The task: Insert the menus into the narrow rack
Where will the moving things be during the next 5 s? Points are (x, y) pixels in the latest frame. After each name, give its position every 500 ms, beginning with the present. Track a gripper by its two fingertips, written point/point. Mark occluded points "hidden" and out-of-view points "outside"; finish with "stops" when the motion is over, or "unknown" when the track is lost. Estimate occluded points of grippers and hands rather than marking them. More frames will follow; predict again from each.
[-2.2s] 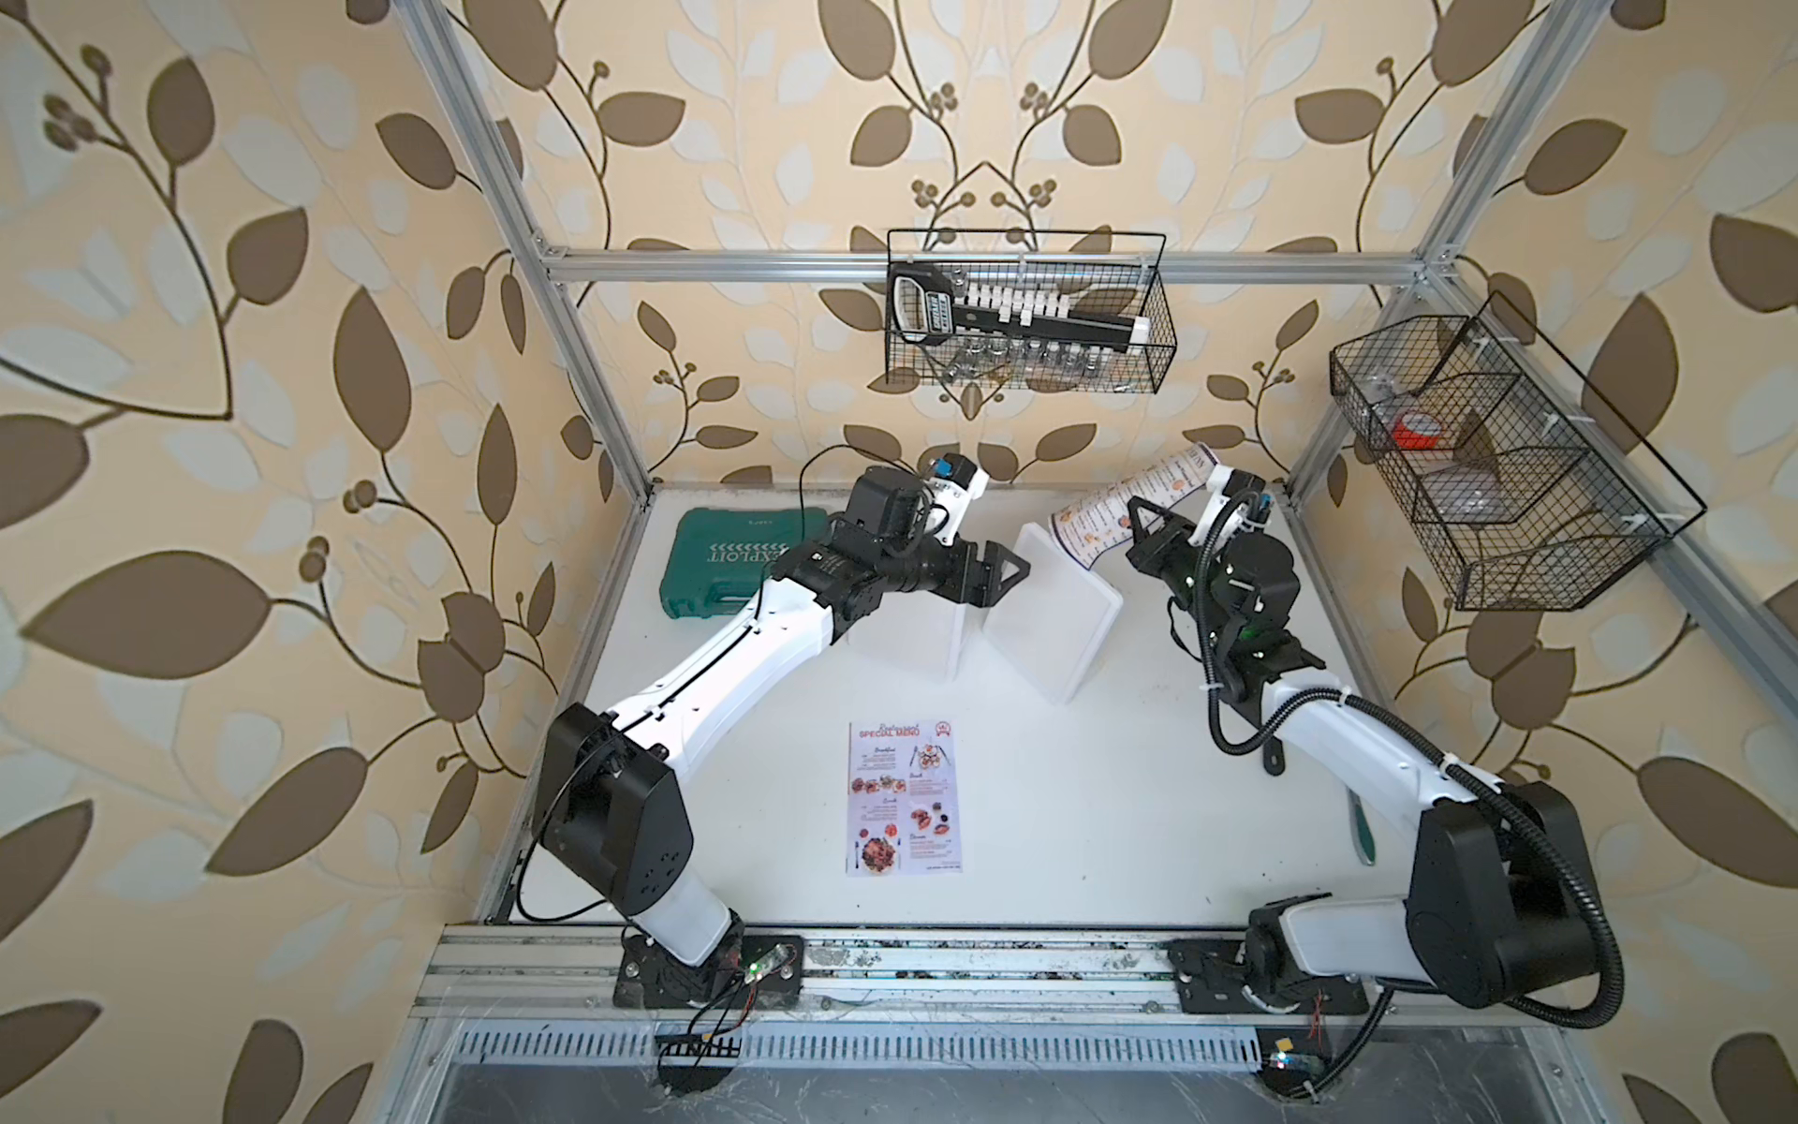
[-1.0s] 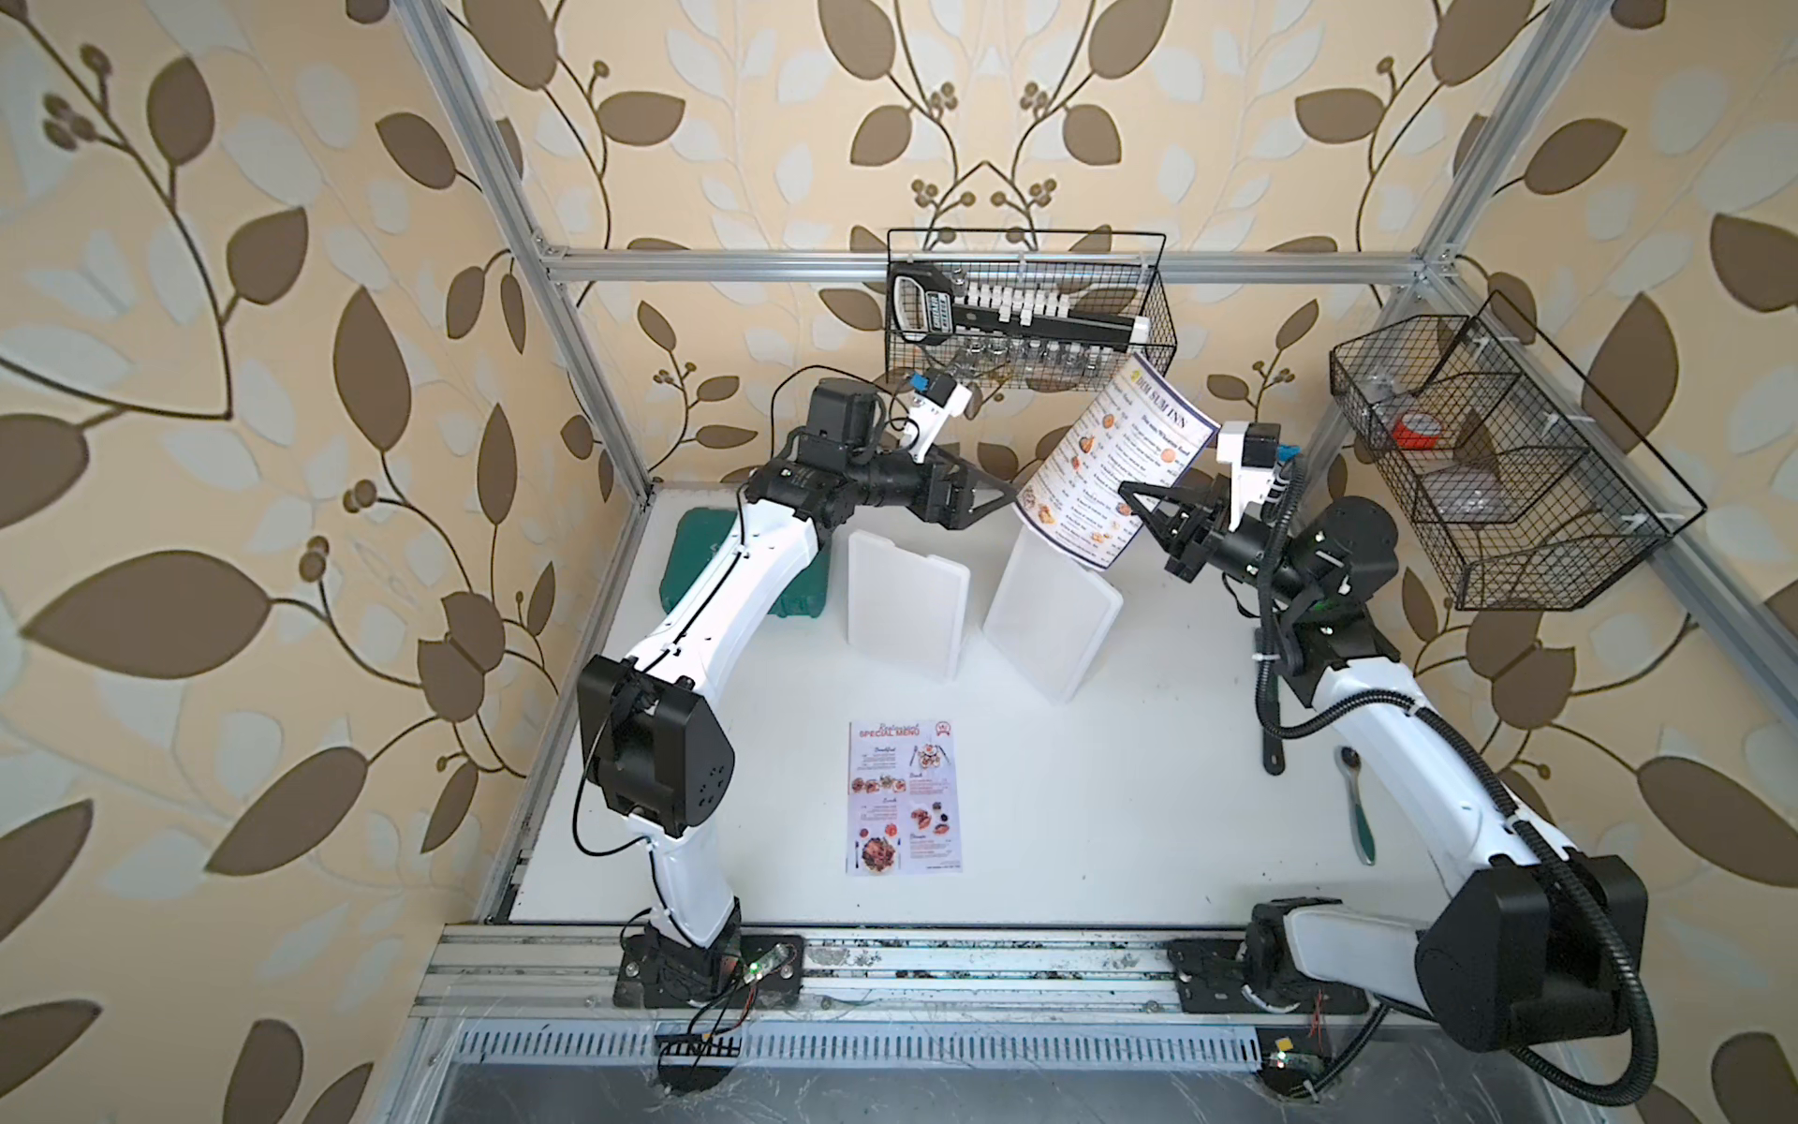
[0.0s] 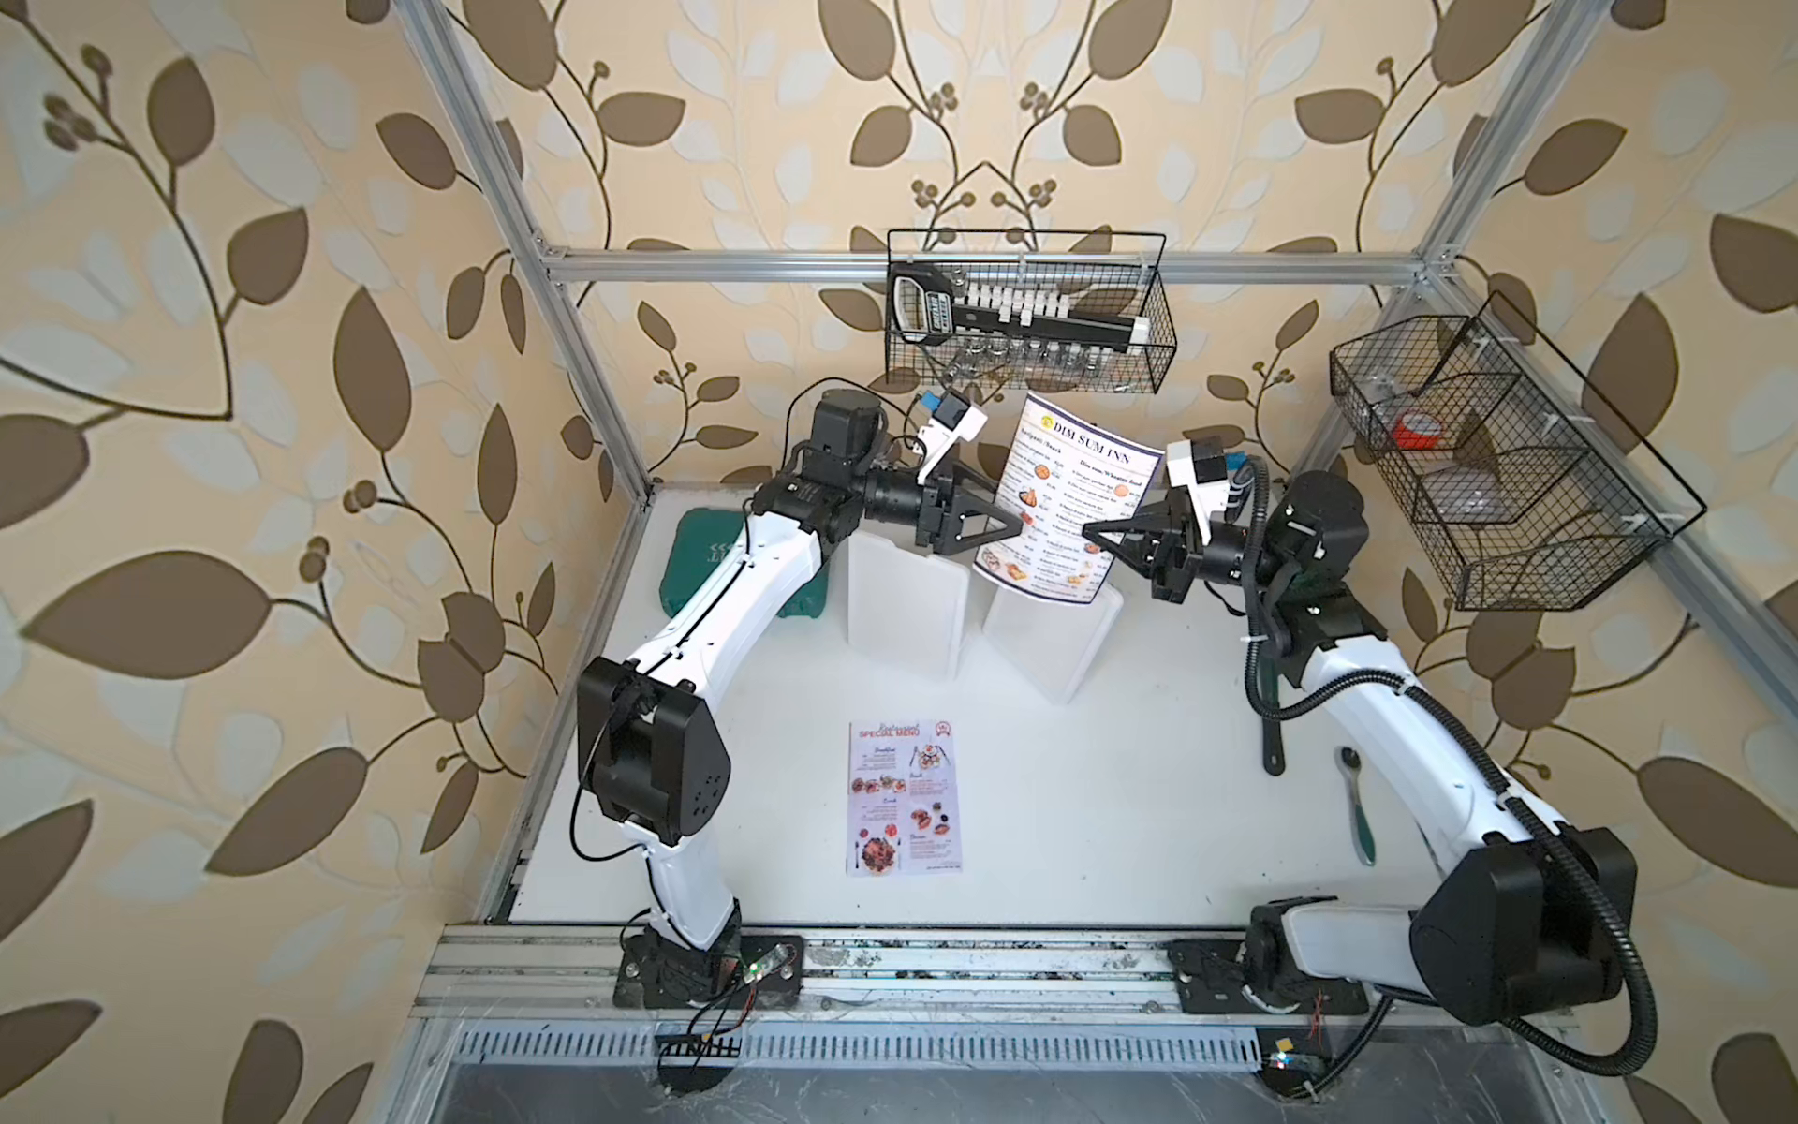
dim sum menu sheet: (1068, 497) (1062, 497) (1052, 492) (1019, 487) (1002, 486) (1003, 486) (1001, 486) (1002, 486) (1013, 483) (1031, 476) (1056, 469)
white narrow rack: (1053, 613) (1053, 613) (1053, 613) (1053, 613) (1050, 613) (1050, 613) (1055, 627) (1060, 645) stops
robot's left gripper: (1013, 501)/(1019, 526) (1014, 507)/(1017, 516) (1012, 508)/(1013, 509) (994, 505)/(995, 507) (978, 506)/(979, 507) (977, 510)/(978, 511) (977, 510)/(978, 512) (977, 510)/(978, 512) (978, 512)/(979, 514) (1002, 492)/(1003, 494) (1035, 487)/(1036, 488)
robot's right gripper: (1085, 528)/(1086, 527) (1081, 522)/(1081, 521) (1080, 521)/(1081, 515) (1096, 549)/(1116, 526) (1090, 585)/(1113, 574) (1095, 592)/(1107, 587) (1108, 602)/(1112, 600) (1120, 629)/(1124, 625) (1126, 627)/(1146, 609) (1125, 565)/(1146, 539) (1115, 510)/(1124, 484)

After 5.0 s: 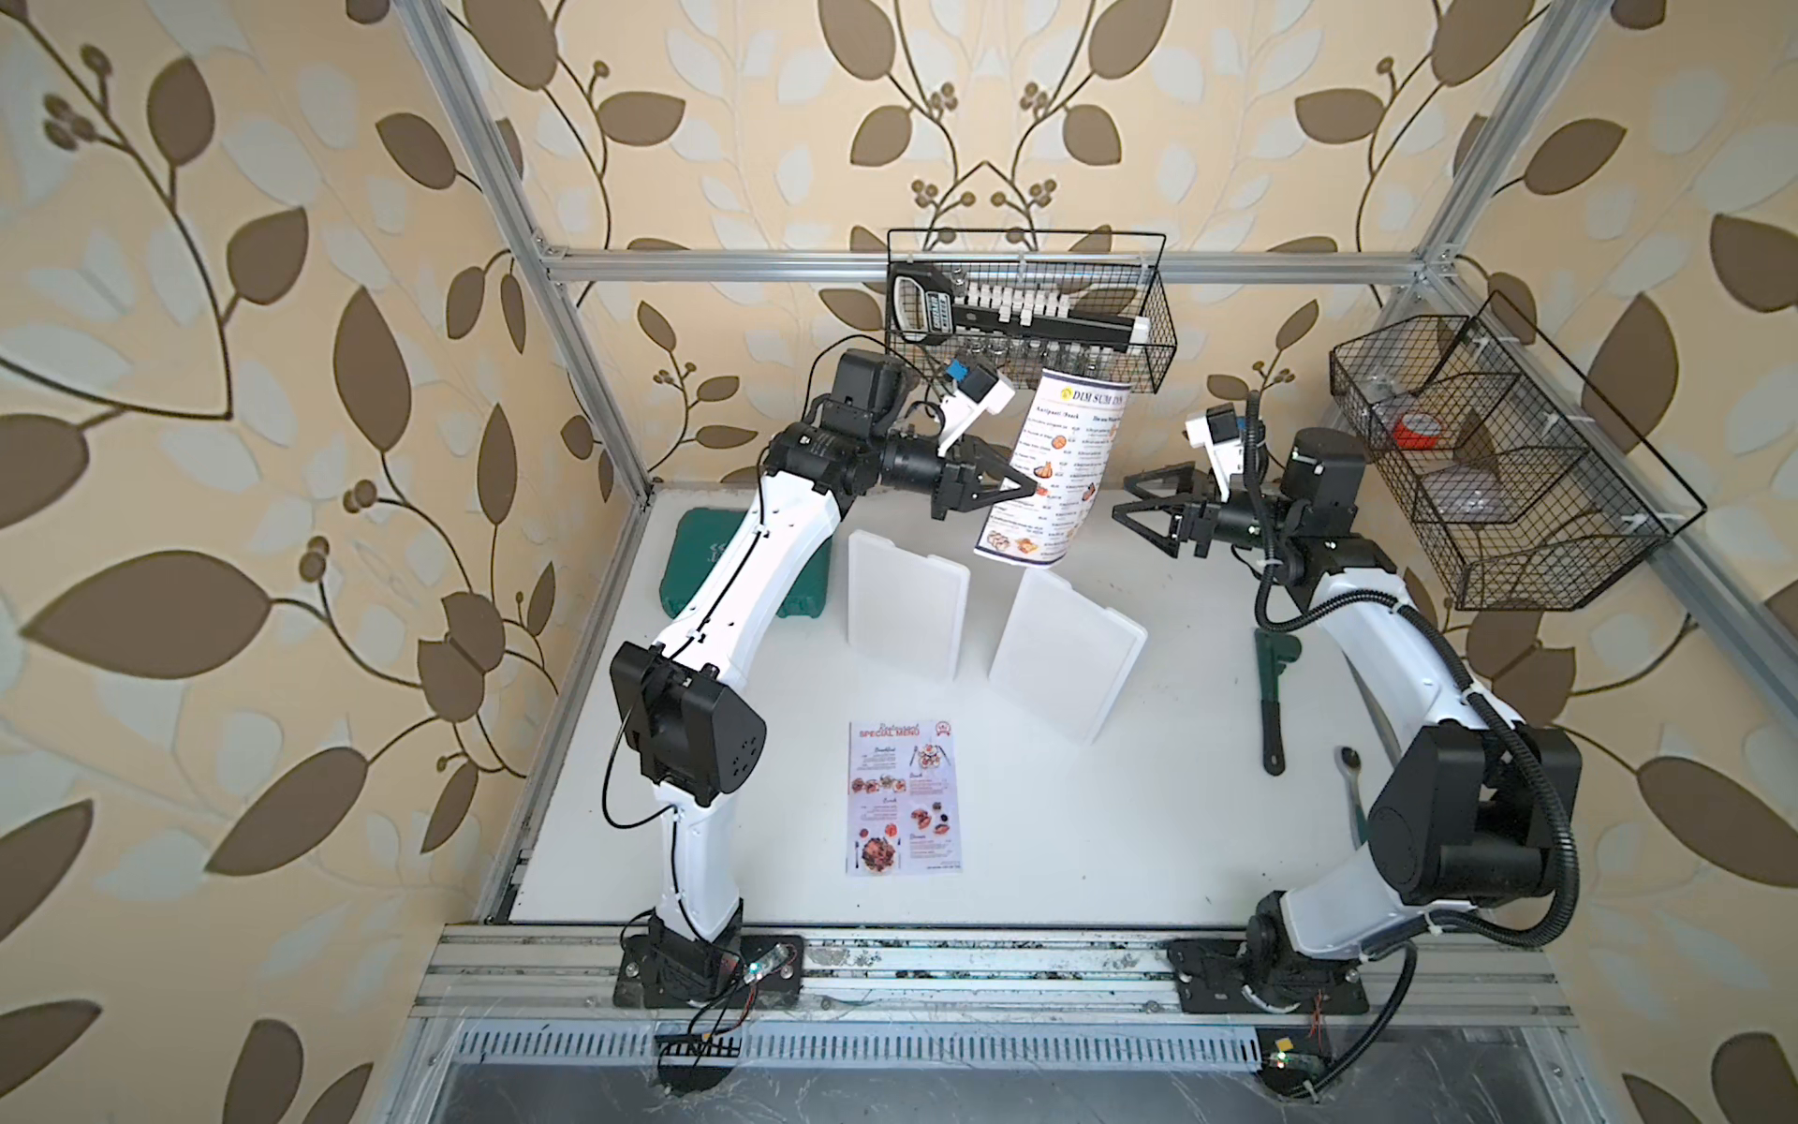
dim sum menu sheet: (1056, 469) (1068, 481) (1087, 478) (1090, 481) (1088, 485) (1091, 488) (1093, 491) (1093, 493) stops
robot's right gripper: (1115, 510)/(1124, 484) (1089, 509)/(1090, 486) (1094, 530)/(1099, 512) (1095, 534)/(1105, 523) (1097, 549)/(1107, 544) (1100, 554)/(1106, 552) (1102, 563)/(1106, 562) (1094, 571)/(1097, 570) (1094, 576)/(1099, 575) (1101, 567)/(1108, 566) (1106, 563)/(1107, 562)

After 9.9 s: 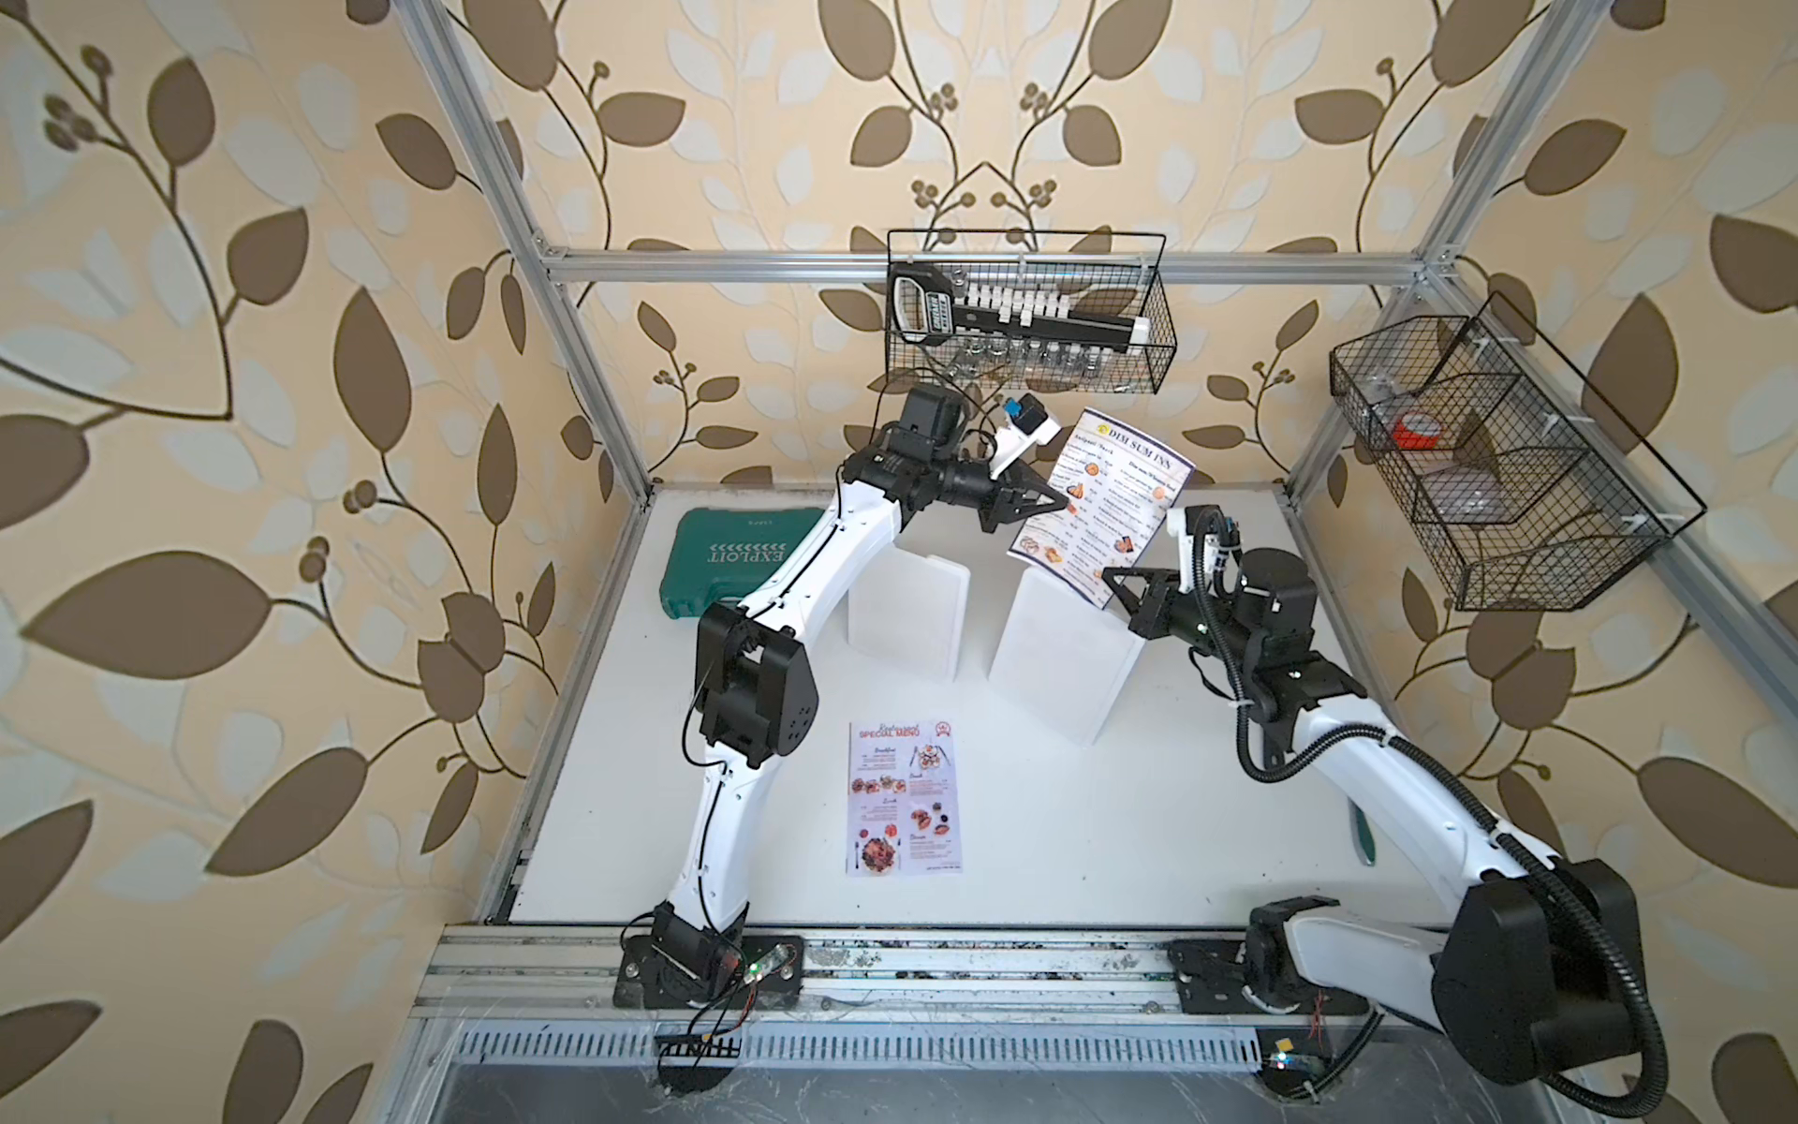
dim sum menu sheet: (1101, 509) (1104, 509) (1105, 511) (1110, 521) (1115, 531) stops
robot's left gripper: (1061, 497)/(1062, 498) (1061, 498)/(1062, 499) (1062, 501)/(1063, 502) (1066, 504)/(1066, 505) (1062, 499)/(1063, 502) (1054, 480)/(1057, 492) (1049, 465)/(1060, 493) (1044, 460)/(1062, 499) (1037, 469)/(1061, 509) (1035, 484)/(1059, 520) (1041, 522)/(1061, 553)
robot's right gripper: (1106, 573)/(1107, 573) (1107, 574)/(1108, 574) (1108, 578)/(1109, 578) (1111, 583)/(1112, 583) (1117, 598)/(1118, 597) stops

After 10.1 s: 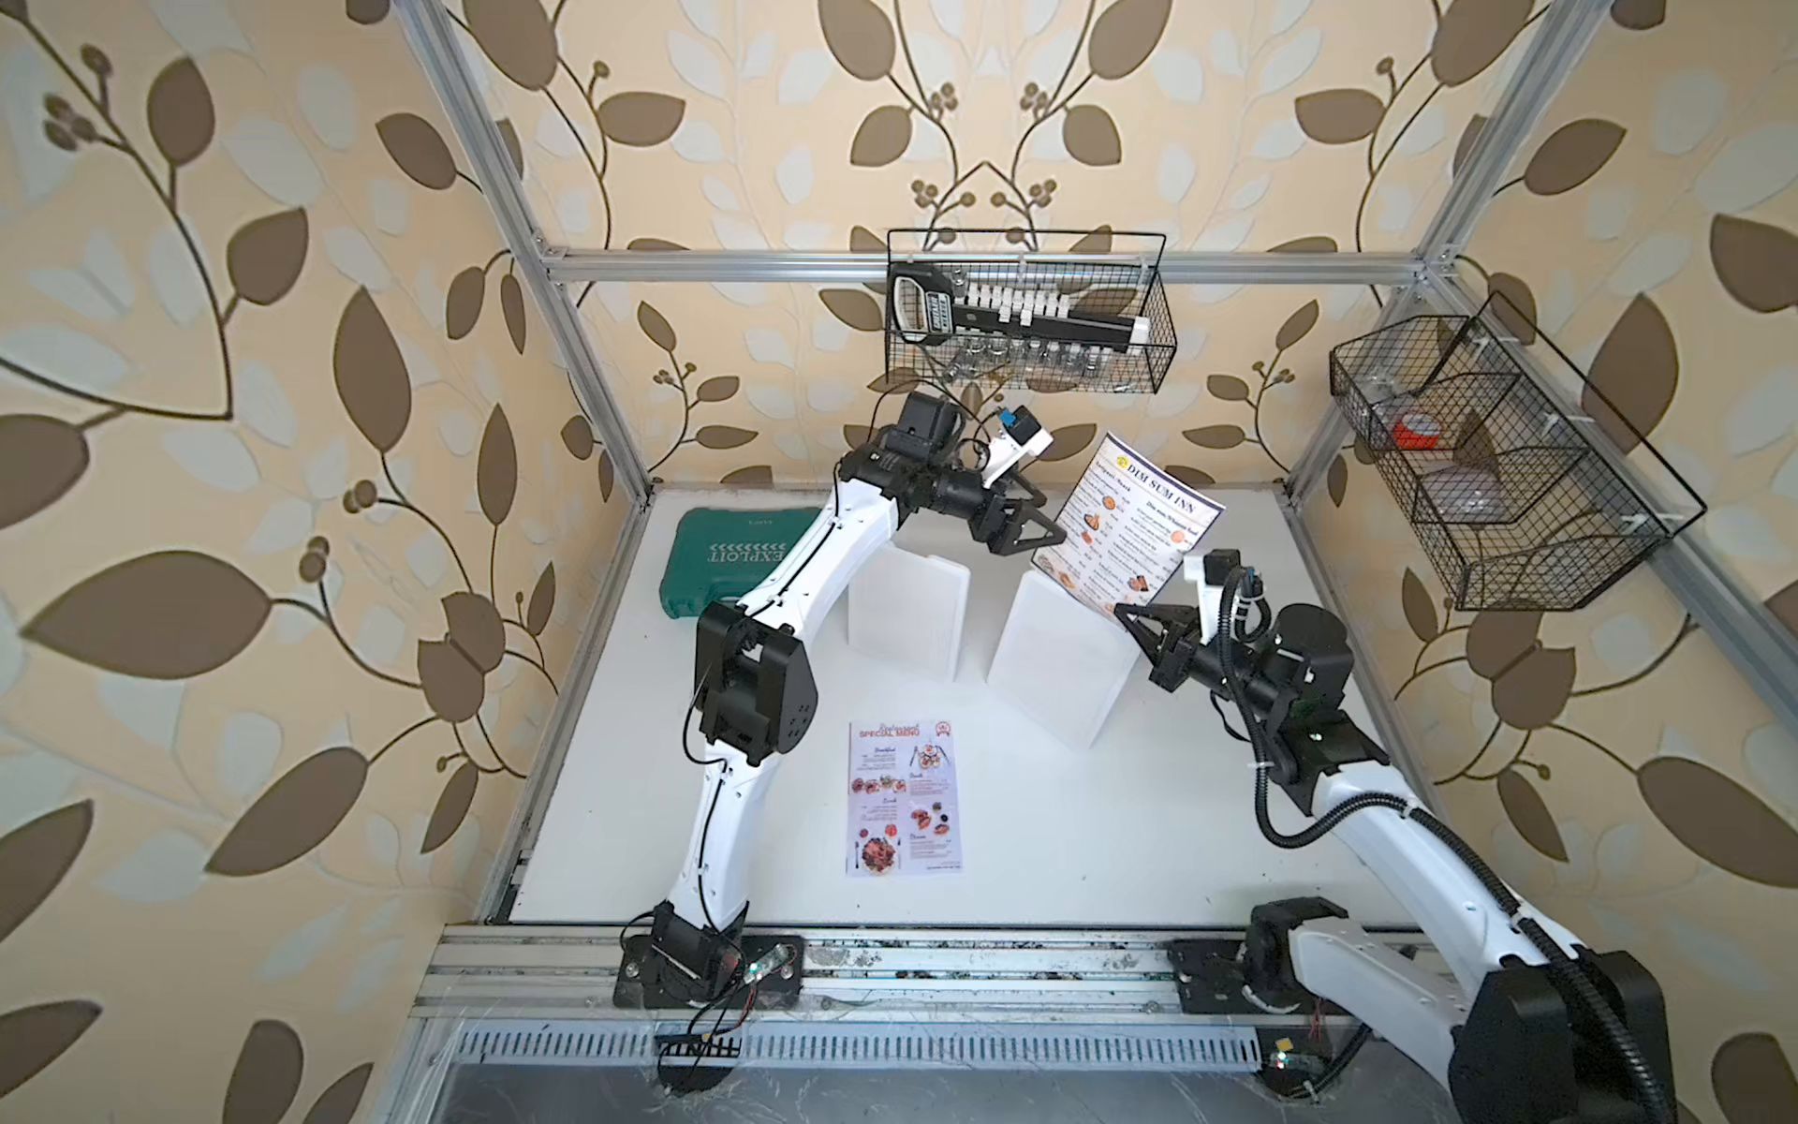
robot's left gripper: (1045, 501)/(1063, 536) (1046, 502)/(1063, 534) (1048, 502)/(1065, 534) (1049, 502)/(1068, 537) (1046, 503)/(1069, 537) (1061, 527)/(1081, 564) (1060, 545)/(1077, 578) stops

